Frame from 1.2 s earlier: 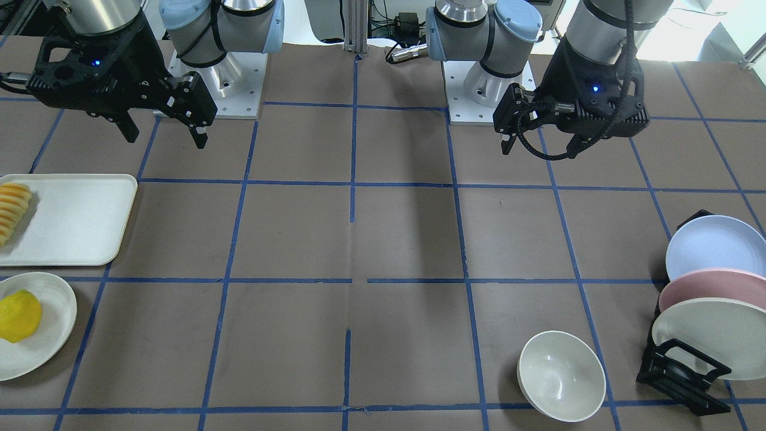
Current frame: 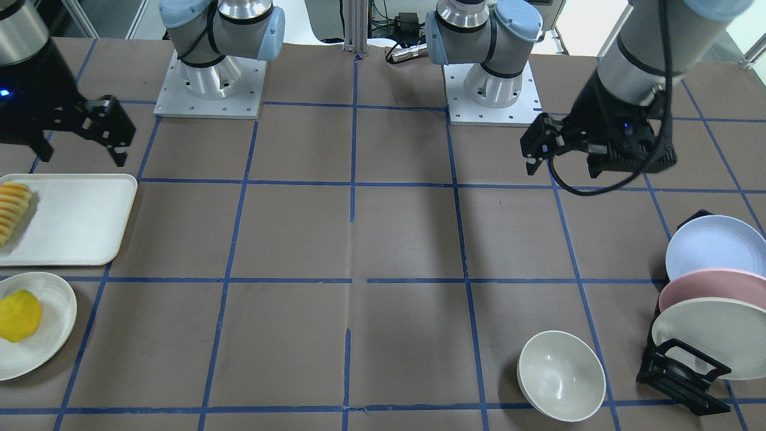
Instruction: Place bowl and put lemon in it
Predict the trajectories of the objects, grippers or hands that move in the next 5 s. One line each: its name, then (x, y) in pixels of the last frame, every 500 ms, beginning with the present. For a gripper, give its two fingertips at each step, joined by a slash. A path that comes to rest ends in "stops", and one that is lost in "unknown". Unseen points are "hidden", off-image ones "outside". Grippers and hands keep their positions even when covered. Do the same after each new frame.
white bowl: (561, 376) (561, 376) (561, 376) (561, 376) (557, 373) (537, 354) (502, 331) (419, 296) (361, 273) (353, 275) (352, 276)
yellow lemon: (18, 316) (18, 316) (18, 316) (18, 316) (16, 313) (8, 297) (9, 270) (41, 209) (98, 168) (191, 175) (235, 202)
robot's left gripper: (587, 175)/(530, 172) (618, 293)/(568, 288) (612, 360)/(565, 353) (608, 378)/(567, 371) (584, 378)/(584, 378) (585, 370)/(585, 370) (536, 334)/(536, 334) (431, 283)/(431, 283) (395, 280)/(395, 280) (386, 281)/(386, 281) (405, 282)/(385, 279)
robot's right gripper: (122, 163)/(54, 159) outside outside (33, 306)/outside (48, 322)/(2, 327) (39, 318)/(7, 322) (20, 269)/outside (47, 185)/(5, 186) (131, 176)/(91, 175) (229, 174)/(190, 169) (272, 182)/(235, 178)

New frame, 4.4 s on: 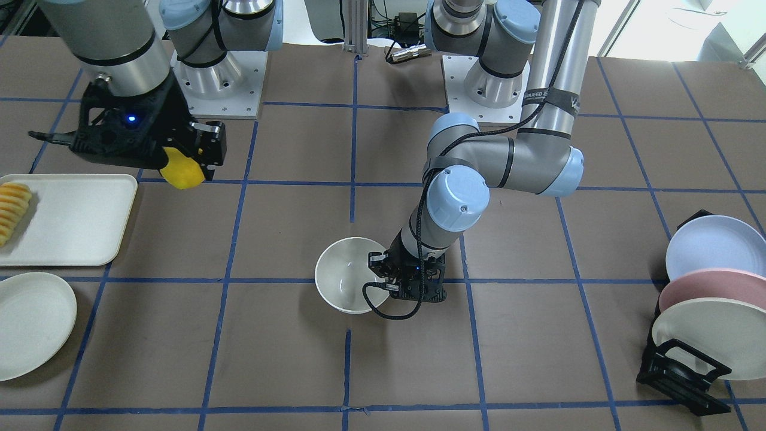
yellow lemon: (181, 169) (225, 196) (269, 223) (318, 254) (349, 275) (350, 278) stops
robot's left gripper: (388, 281)/(388, 281) (393, 282)/(384, 281) (473, 259)/(425, 253) (537, 191)/(479, 182) (547, 174)/(489, 166) (553, 172)/(495, 165) stops
robot's right gripper: (211, 175)/(172, 171) (267, 180)/(230, 175) (286, 205)/(250, 201) (341, 258)/(308, 257) (363, 280)/(334, 280) (369, 281)/(341, 282) (377, 268)/(331, 270) (356, 197)/(301, 198) (294, 151)/(234, 151) (224, 148)/(161, 150) (219, 145)/(157, 147)

